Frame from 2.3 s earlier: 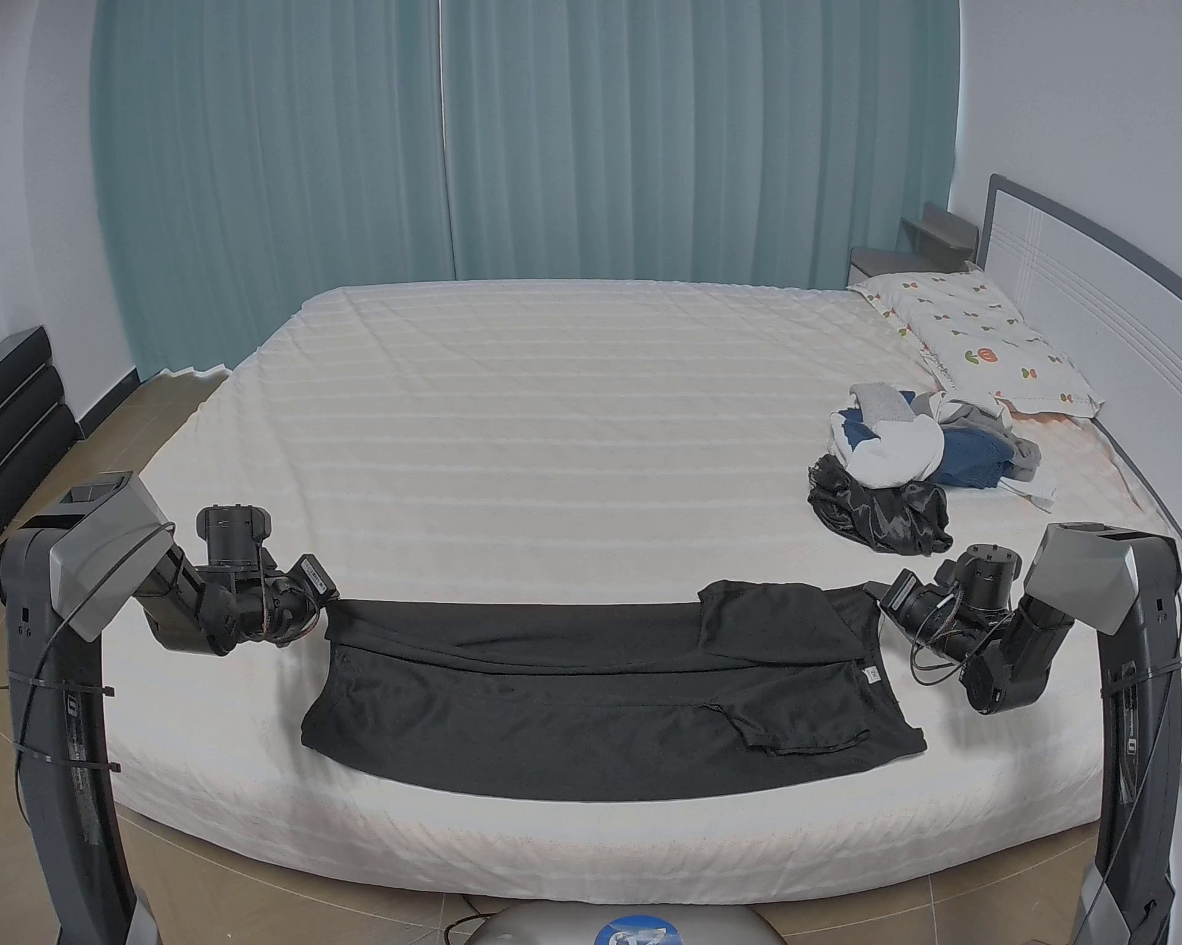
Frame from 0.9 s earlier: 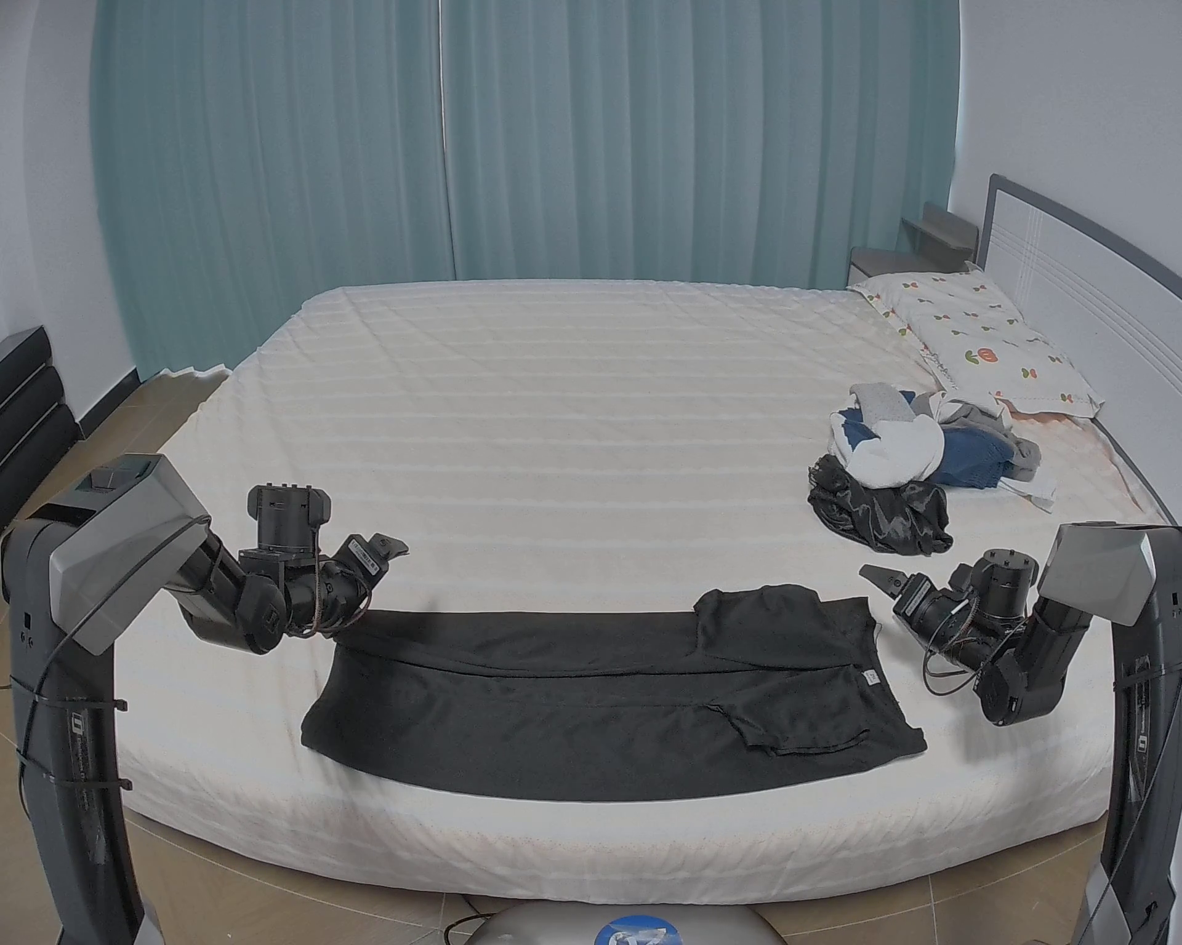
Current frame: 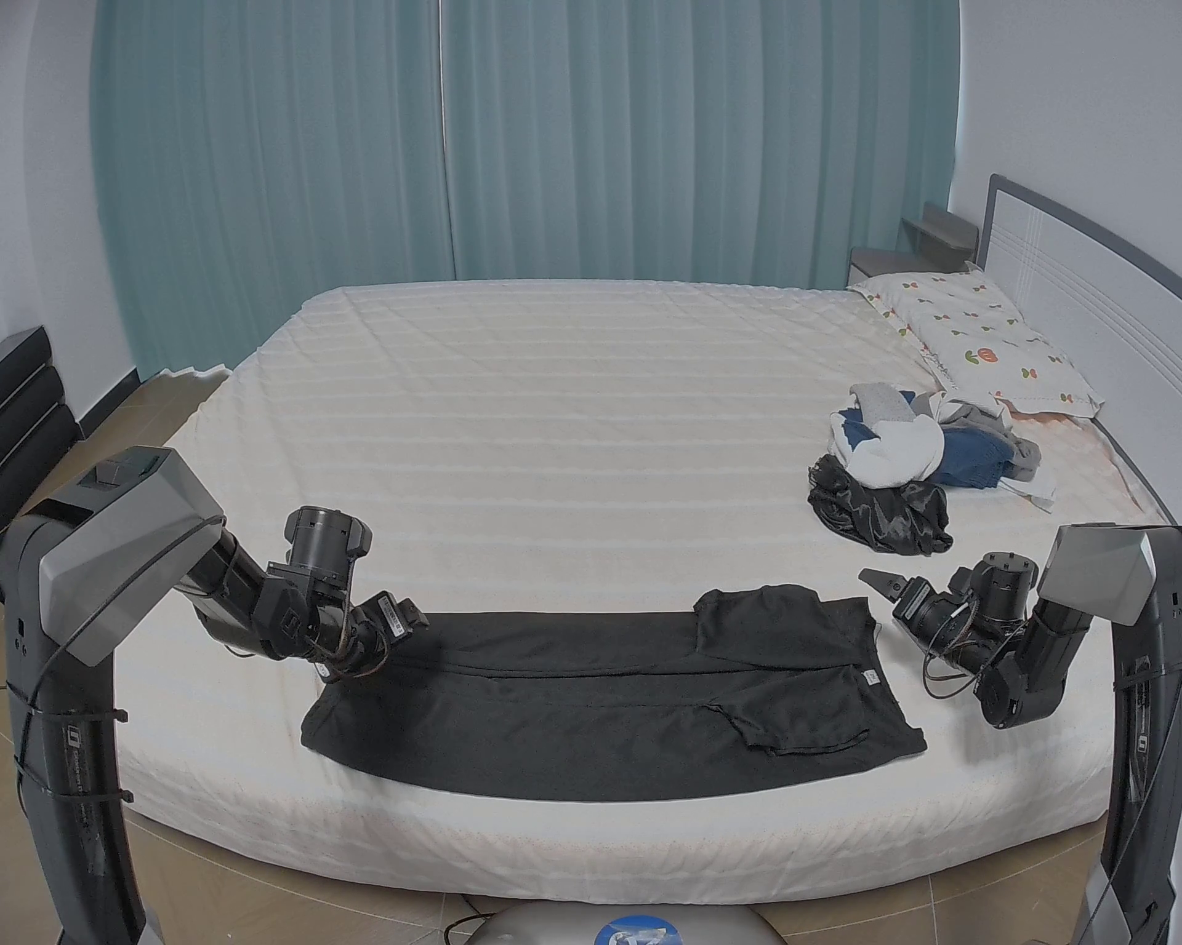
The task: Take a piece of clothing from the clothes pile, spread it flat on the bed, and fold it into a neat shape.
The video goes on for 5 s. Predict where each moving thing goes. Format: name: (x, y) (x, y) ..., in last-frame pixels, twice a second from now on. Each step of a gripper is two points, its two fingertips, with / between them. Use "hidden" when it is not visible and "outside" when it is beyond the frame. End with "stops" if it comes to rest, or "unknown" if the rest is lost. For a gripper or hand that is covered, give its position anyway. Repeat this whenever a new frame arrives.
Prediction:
robot's left gripper: (357, 661)/(423, 622) (359, 621)/(418, 572) (382, 637)/(438, 588) (385, 674)/(446, 631) (377, 674)/(441, 632) (336, 626)/(395, 580) (327, 628)/(385, 588) (340, 612)/(343, 610) (321, 588)/(324, 586) (328, 590)/(331, 588) (307, 616)/(357, 572)
robot's right gripper: (866, 567)/(898, 606) (850, 565)/(884, 602) (815, 587)/(853, 620) (804, 616)/(846, 643) (816, 617)/(858, 643) (817, 613)/(859, 639) (818, 613)/(860, 639) (820, 611)/(862, 638) (824, 609)/(865, 636) (821, 596)/(862, 623) (797, 595)/(839, 619)

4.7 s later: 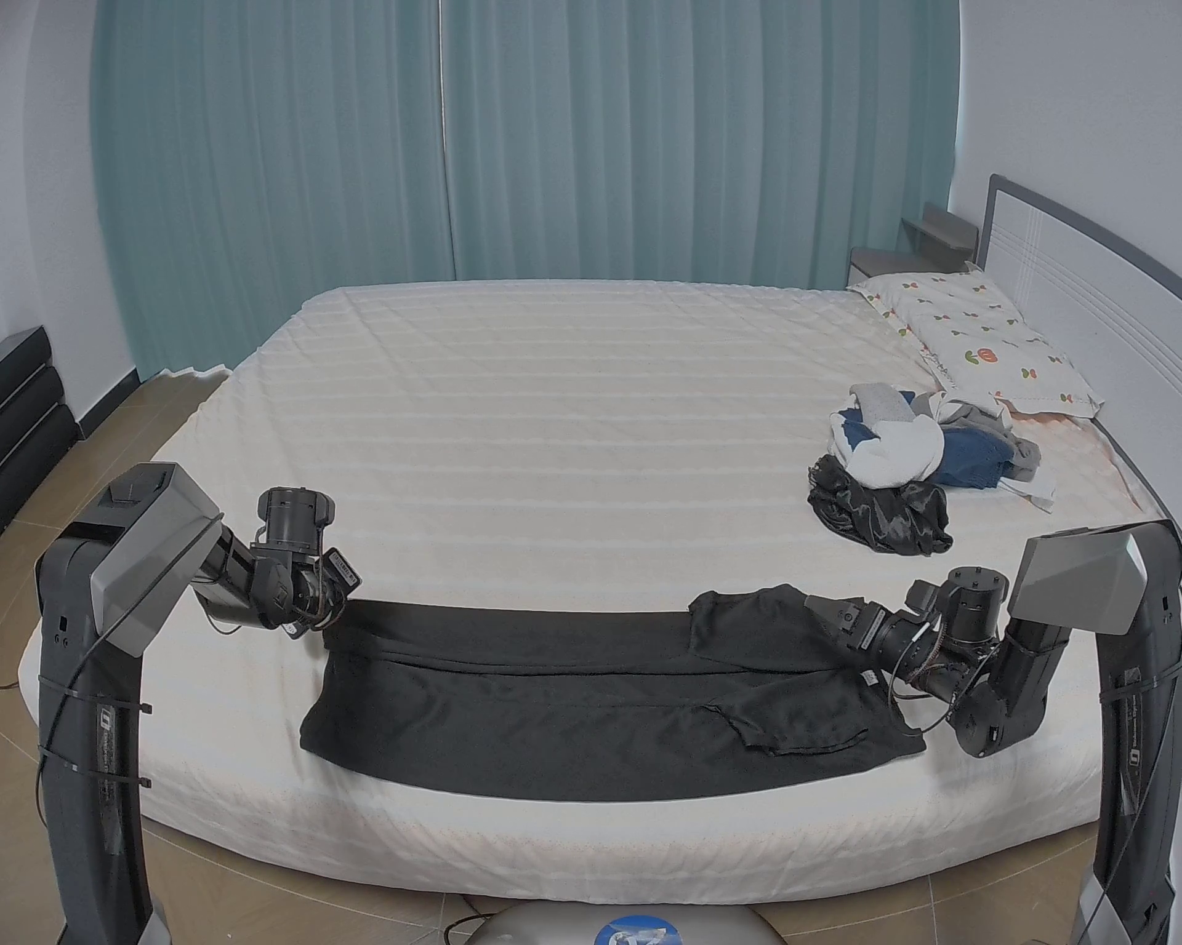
robot's left gripper: (328, 596)/(333, 591) (306, 617)/(358, 571) (306, 618)/(358, 571) (306, 618)/(358, 572) (305, 617)/(357, 571) (304, 618)/(356, 571) (305, 613)/(357, 565) (333, 627)/(386, 580) (339, 615)/(357, 600) (337, 595)/(339, 592) (337, 592)/(339, 589)
robot's right gripper: (809, 593)/(851, 618) (794, 604)/(836, 624) (830, 624)/(833, 625) (839, 638)/(841, 639) (846, 647)/(849, 647) (848, 660)/(851, 661) (832, 655)/(877, 664) (851, 616)/(893, 634) (850, 614)/(892, 632) (854, 610)/(895, 629) (849, 600)/(887, 625)

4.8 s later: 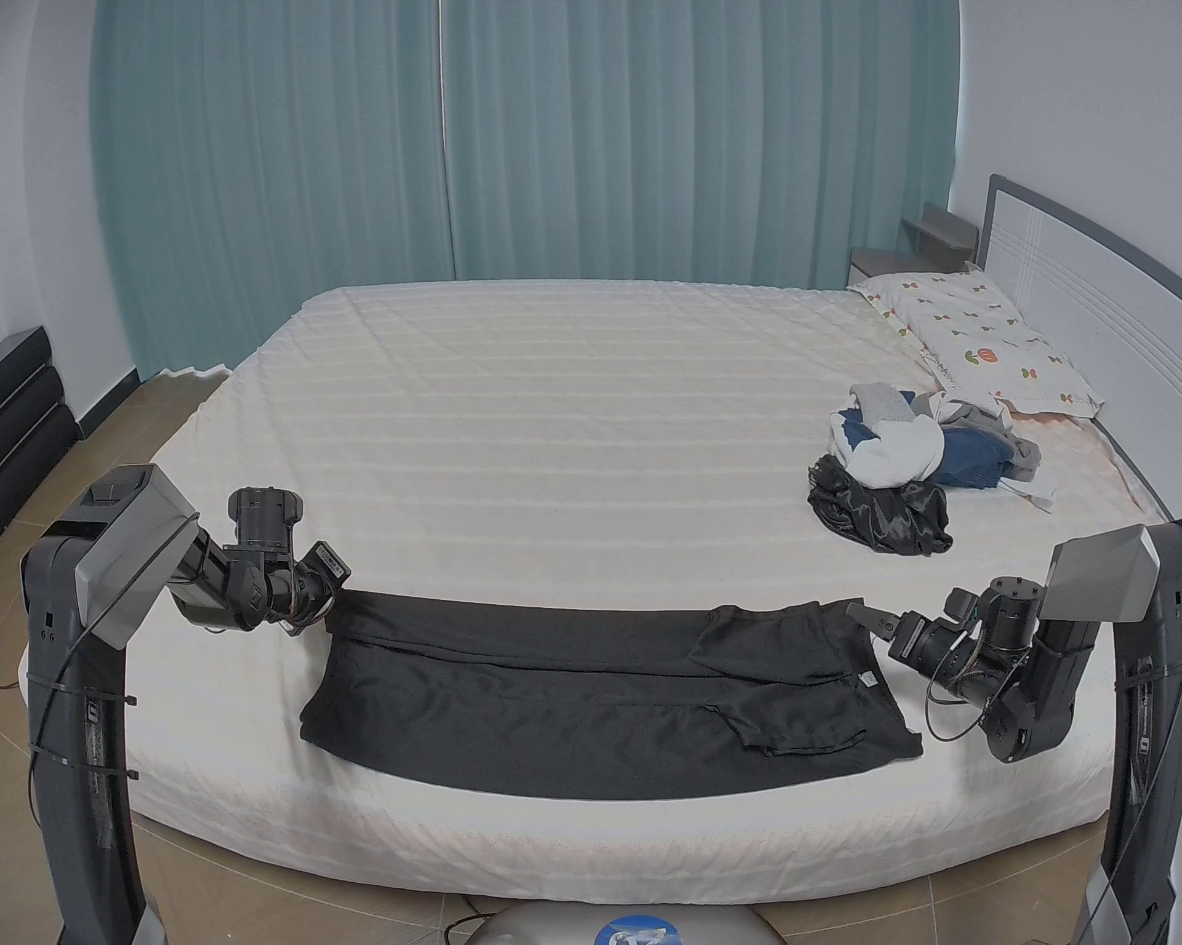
robot's left gripper: (336, 587)/(338, 585) (337, 594)/(339, 591) (337, 595)/(340, 592) (338, 595)/(340, 592) (318, 614)/(359, 567) (322, 618)/(375, 578) (336, 643)/(398, 621) (348, 647)/(398, 634) (363, 636)/(368, 634) (342, 626)/(347, 624) (329, 621)/(335, 620)
robot's right gripper: (854, 601)/(893, 624) (842, 589)/(880, 618) (854, 603)/(857, 606) (865, 581)/(868, 584) (852, 568)/(887, 600) (863, 577)/(899, 611) (858, 583)/(893, 616) stops

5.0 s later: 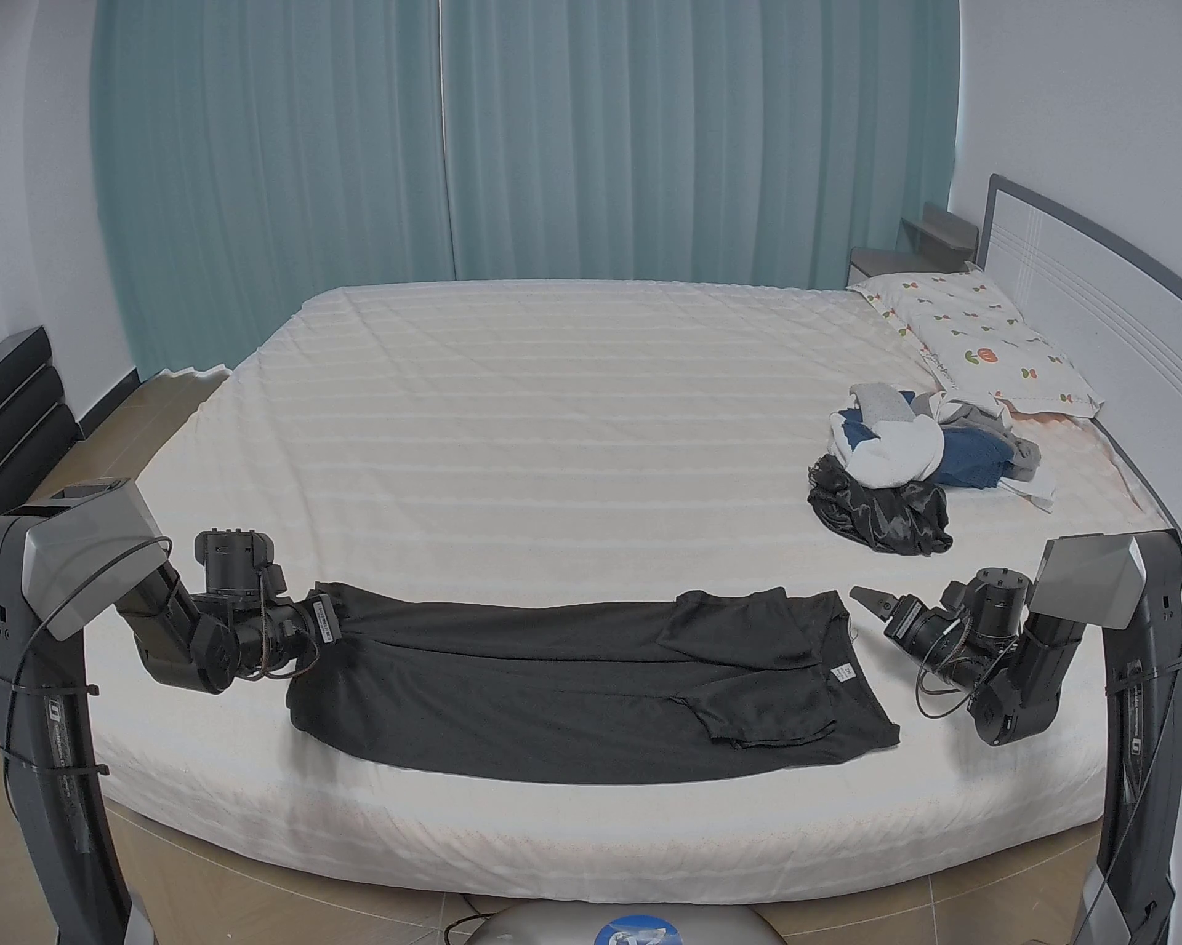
black T-shirt: (587, 685) (587, 663) (589, 655) (574, 657) (543, 657) (494, 659) (459, 664) (440, 668) (440, 667) (440, 666) (483, 667)
robot's left gripper: (329, 621)/(335, 620) (331, 612)/(336, 611) (356, 602)/(362, 600) (378, 596)/(384, 593) (418, 579)/(425, 577) (473, 568)/(479, 566) (502, 566)/(508, 563) (481, 596)/(545, 553) (441, 589)/(498, 527) (388, 629)/(435, 562) (373, 625)/(410, 552)

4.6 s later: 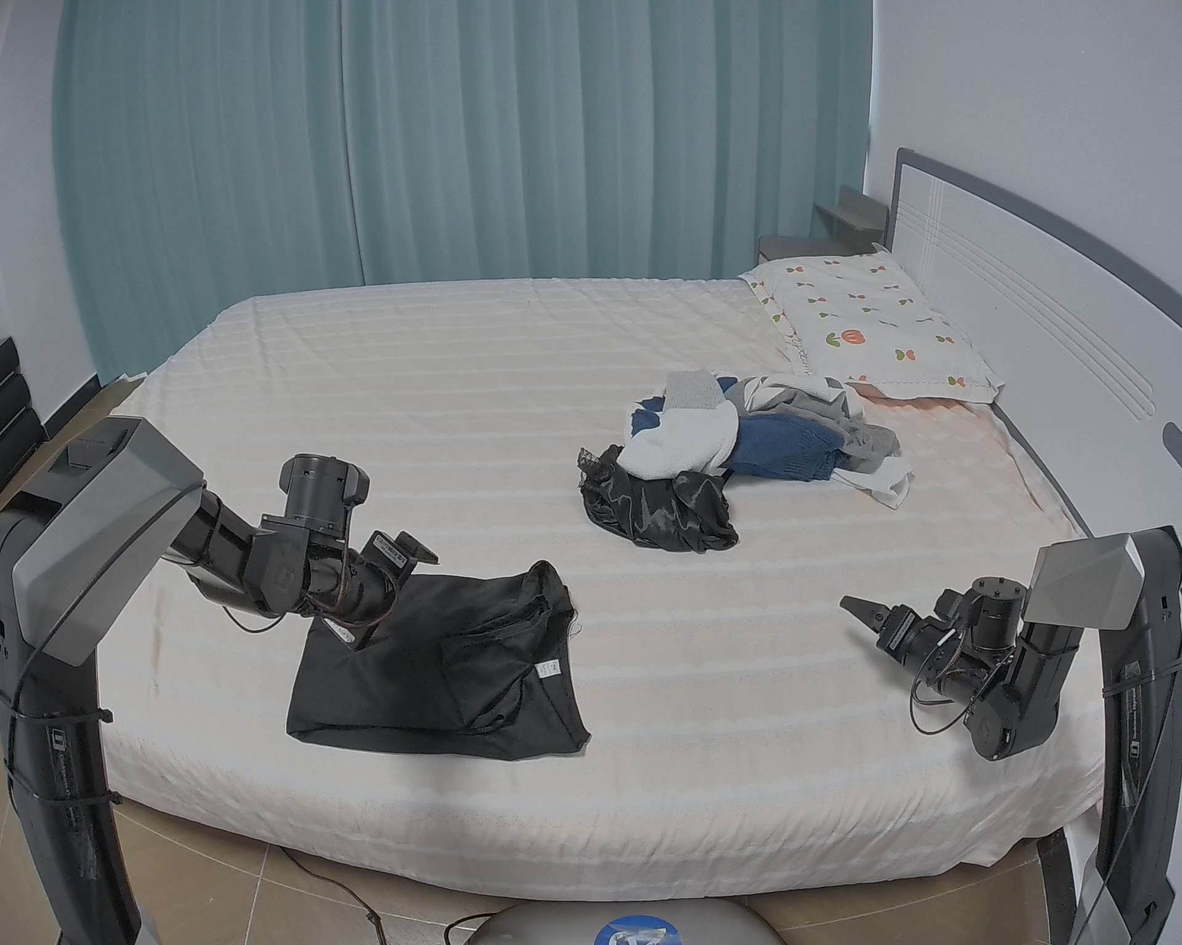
black T-shirt: (440, 666) (494, 667) (548, 668) (608, 668) (686, 667) (704, 673) stops
robot's left gripper: (390, 629)/(434, 559) (370, 624)/(406, 550) (357, 631)/(391, 557) (355, 641)/(387, 566) (355, 643)/(388, 569) stops
robot's right gripper: (848, 595)/(885, 627) (837, 597)/(876, 628) (833, 594)/(876, 621) (795, 597)/(850, 613) (718, 626)/(796, 625) (715, 641)/(790, 637) (785, 658)/(790, 658) (844, 672)/(848, 672) (869, 691)/(879, 691) (852, 630)/(921, 639) (792, 568)/(858, 584)

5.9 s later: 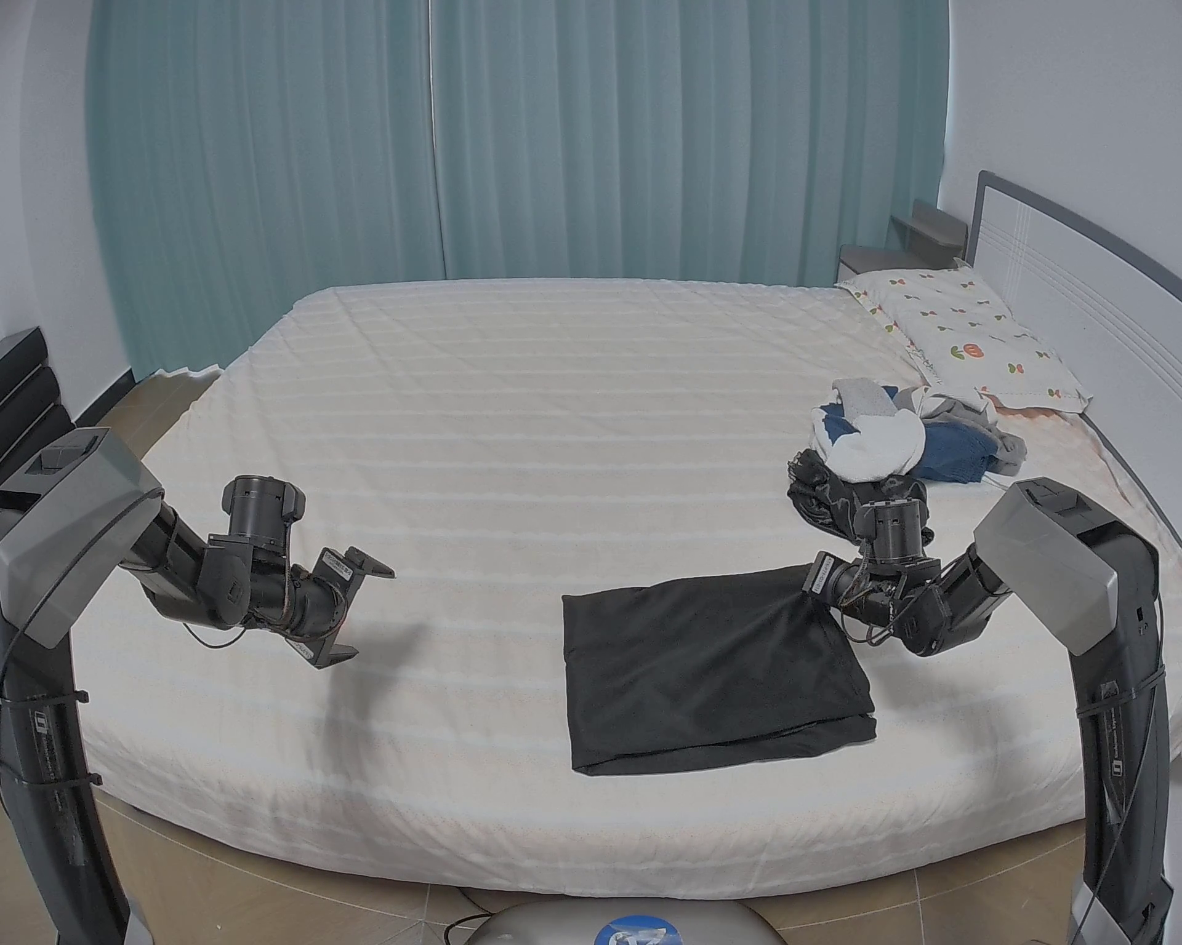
robot's right gripper: (819, 573)/(823, 574) (801, 558)/(856, 589) (818, 629)/(868, 658) (846, 669)/(857, 676) (870, 681)/(873, 682) (882, 693)/(885, 695) (850, 639)/(896, 666) (825, 575)/(866, 612) (795, 563)/(838, 599) (801, 588)/(804, 589) (822, 574)/(825, 576)

